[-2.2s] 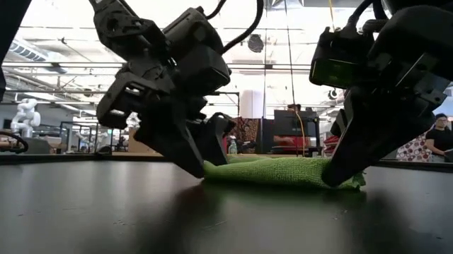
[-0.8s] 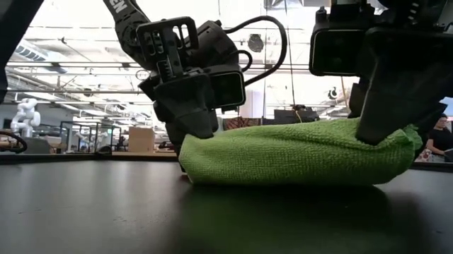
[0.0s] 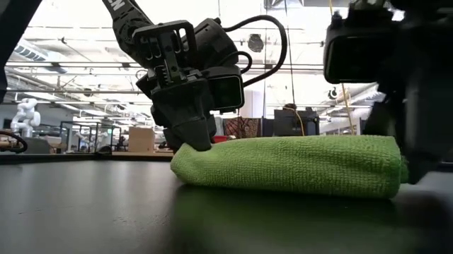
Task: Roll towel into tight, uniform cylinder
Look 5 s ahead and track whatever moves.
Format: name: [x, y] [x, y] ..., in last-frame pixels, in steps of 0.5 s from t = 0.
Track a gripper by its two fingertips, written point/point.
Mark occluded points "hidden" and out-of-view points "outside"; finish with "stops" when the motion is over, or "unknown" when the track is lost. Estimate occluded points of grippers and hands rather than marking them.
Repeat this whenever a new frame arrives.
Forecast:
green microfiber towel: [292, 166] [293, 164] [297, 164] [285, 163] [274, 163] [262, 162] [266, 162] [264, 162] [263, 162] [261, 164] [260, 166]
left gripper: [205, 150]/[205, 157] [208, 152]/[207, 159] [214, 157]/[212, 162] [214, 155]/[212, 161] [215, 154]/[213, 160] [216, 153]/[213, 159] [224, 157]/[220, 162] [223, 160]/[219, 164] [222, 162]/[218, 166] [221, 162]/[217, 166] [216, 163]/[213, 166]
right gripper: [412, 182]/[375, 164] [352, 125]/[350, 120] [322, 146]/[314, 140] [313, 149]/[305, 145] [304, 153]/[296, 149] [294, 156]/[287, 153] [293, 155]/[286, 152] [277, 112]/[275, 109] [290, 116]/[287, 112] [291, 147]/[288, 144] [292, 172]/[289, 169]

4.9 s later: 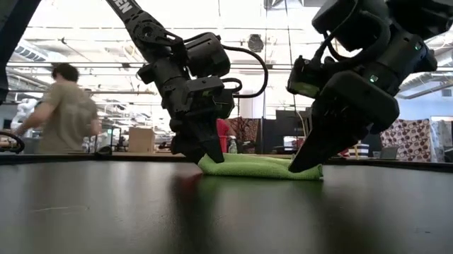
green microfiber towel: [260, 167] [258, 165] [257, 165] [257, 165] [256, 165] [255, 166] [254, 166] [253, 164] stops
left gripper: [221, 162]/[217, 167] [198, 166]/[201, 165] [205, 142]/[208, 140] [214, 143]/[225, 144] [214, 151]/[226, 151] [212, 159]/[222, 157] [210, 168]/[217, 163] [210, 161]/[215, 158] [209, 159]/[213, 157] [211, 155]/[211, 157] [213, 151]/[211, 156]
right gripper: [292, 171]/[290, 169] [292, 172]/[288, 169] [292, 172]/[288, 169] [292, 173]/[289, 169] [298, 172]/[294, 167] [305, 171]/[301, 163] [313, 170]/[307, 160] [311, 151]/[300, 144] [310, 153]/[296, 146] [302, 174]/[298, 166] [303, 162]/[297, 155]

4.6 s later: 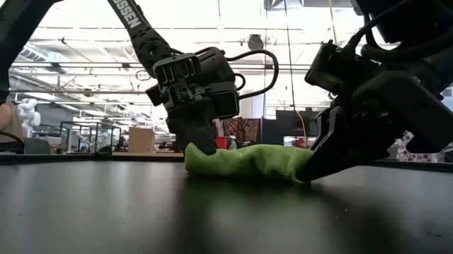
green microfiber towel: [251, 163] [255, 162] [258, 160] [260, 159] [258, 159] [258, 160] [271, 162] [280, 163] [281, 165] stops
left gripper: [212, 154]/[211, 157] [214, 150]/[211, 156] [216, 147]/[212, 154] [220, 142]/[214, 150] [220, 141]/[214, 150] [217, 141]/[212, 150] [216, 143]/[203, 151] [194, 90]/[209, 108] [190, 114]/[212, 123] [191, 158]/[213, 153] [204, 173]/[217, 165]
right gripper: [300, 179]/[299, 170] [304, 158]/[297, 151] [308, 136]/[295, 132] [302, 153]/[290, 144] [303, 181]/[302, 166] [299, 176]/[302, 168] [322, 183]/[323, 174] [333, 183]/[333, 174] [334, 182]/[335, 173] [332, 180]/[334, 172] [330, 177]/[334, 169]

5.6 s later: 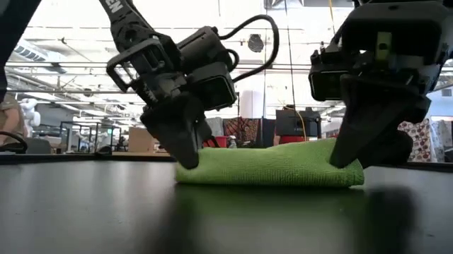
green microfiber towel: [271, 165] [274, 162] [277, 160] [275, 163] [275, 164] [286, 166] [290, 167] stops
left gripper: [192, 168]/[201, 162] [200, 157]/[205, 157] [208, 148]/[209, 153] [209, 147]/[210, 153] [206, 143]/[212, 153] [204, 137]/[220, 146] [193, 137]/[221, 144] [195, 146]/[221, 144] [185, 147]/[213, 139] [183, 155]/[207, 146] [192, 171]/[206, 161]
right gripper: [335, 166]/[339, 161] [343, 147]/[330, 142] [349, 141]/[323, 134] [346, 178]/[325, 163] [334, 183]/[328, 169] [352, 187]/[343, 175] [361, 187]/[351, 175] [360, 186]/[353, 173] [358, 184]/[353, 172] [358, 183]/[353, 171] [357, 180]/[353, 170]

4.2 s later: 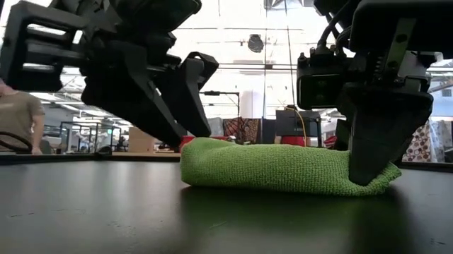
green microfiber towel: [289, 167] [289, 167] [290, 167] [280, 163] [275, 159] [276, 158] [275, 156] stops
left gripper: [178, 145]/[207, 136] [187, 161]/[207, 152] [195, 177]/[206, 168] [192, 163]/[201, 158] [194, 150]/[200, 150] [202, 145]/[203, 149] [213, 141]/[210, 148] [225, 139]/[220, 145] [226, 137]/[221, 144] [227, 138]/[222, 144] [228, 142]/[224, 148]
right gripper: [358, 184]/[353, 172] [358, 182]/[353, 171] [357, 179]/[353, 169] [353, 152]/[349, 143] [338, 142]/[332, 135] [315, 147]/[307, 142] [294, 151]/[286, 147] [286, 151]/[280, 147] [282, 133]/[278, 129] [300, 139]/[293, 136] [321, 158]/[311, 149]

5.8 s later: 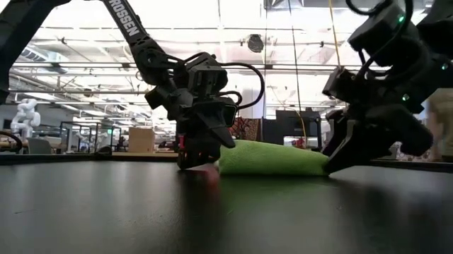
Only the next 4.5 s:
green microfiber towel: [273, 159] [271, 160] [269, 161] [267, 161] [265, 161] stops
left gripper: [234, 147]/[227, 153] [233, 152]/[227, 158] [232, 158]/[225, 163] [231, 159]/[225, 164] [230, 159]/[224, 164] [228, 158]/[222, 163] [212, 154]/[212, 156] [208, 150]/[213, 149] [209, 145]/[218, 141] [210, 146]/[223, 140]
right gripper: [326, 172]/[320, 157] [322, 175]/[318, 159] [319, 169]/[313, 155] [314, 159]/[307, 148] [307, 165]/[300, 151] [299, 175]/[294, 158] [294, 172]/[293, 161] [293, 170]/[294, 161] stops

